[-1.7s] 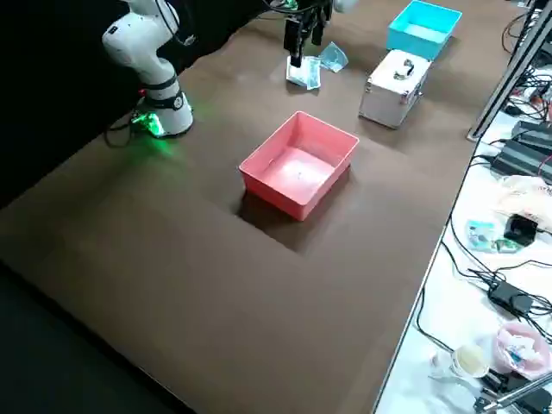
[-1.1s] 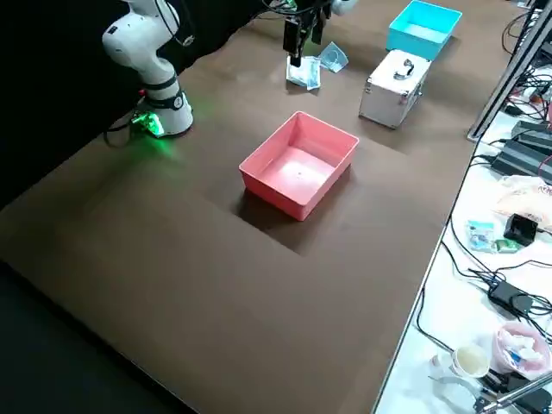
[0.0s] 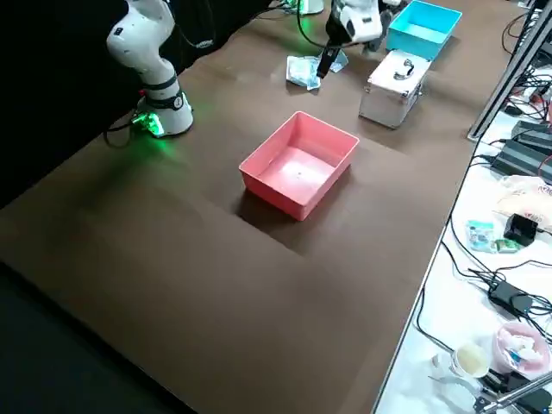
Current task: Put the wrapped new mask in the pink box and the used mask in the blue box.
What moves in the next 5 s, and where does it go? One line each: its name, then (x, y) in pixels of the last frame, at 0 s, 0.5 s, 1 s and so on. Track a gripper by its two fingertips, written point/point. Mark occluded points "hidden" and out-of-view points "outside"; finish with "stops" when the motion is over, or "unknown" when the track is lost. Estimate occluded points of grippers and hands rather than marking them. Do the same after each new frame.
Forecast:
wrapped new mask: (303, 72) (303, 72) (303, 72) (303, 72) (303, 72) (303, 72) (303, 72) (303, 72) (307, 71) (314, 67) (322, 63)
light blue used mask: (332, 57) hidden hidden hidden hidden hidden (414, 6) (433, 9) (439, 16) (433, 24) (426, 33)
left gripper: (321, 77)/(339, 54) (316, 84)/(333, 62) (313, 88)/(329, 67) (310, 91)/(325, 71) (307, 92)/(321, 73) (303, 90)/(316, 71) (299, 88)/(312, 70) (300, 85)/(307, 75) (304, 81)/(309, 75) (312, 76)/(316, 70) (319, 71)/(323, 66)
right gripper: outside outside outside outside outside outside (403, 2)/(406, 0) (422, 7)/(426, 4) (430, 12)/(436, 6) (426, 18)/(438, 6) (423, 23)/(440, 7)

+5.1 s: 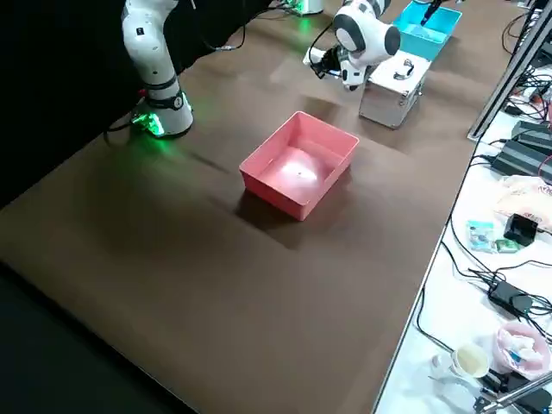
wrapped new mask: (323, 63) (310, 97) (298, 131) (296, 152) (299, 166) stops
left gripper: (320, 70)/(324, 66) (306, 105)/(310, 100) (291, 140)/(296, 135) (283, 163)/(294, 151) (279, 177)/(300, 154) (288, 160)/(310, 133) (293, 140)/(316, 111) (294, 116)/(316, 88) (295, 92)/(315, 66) (291, 79)/(310, 54) (284, 72)/(303, 48)

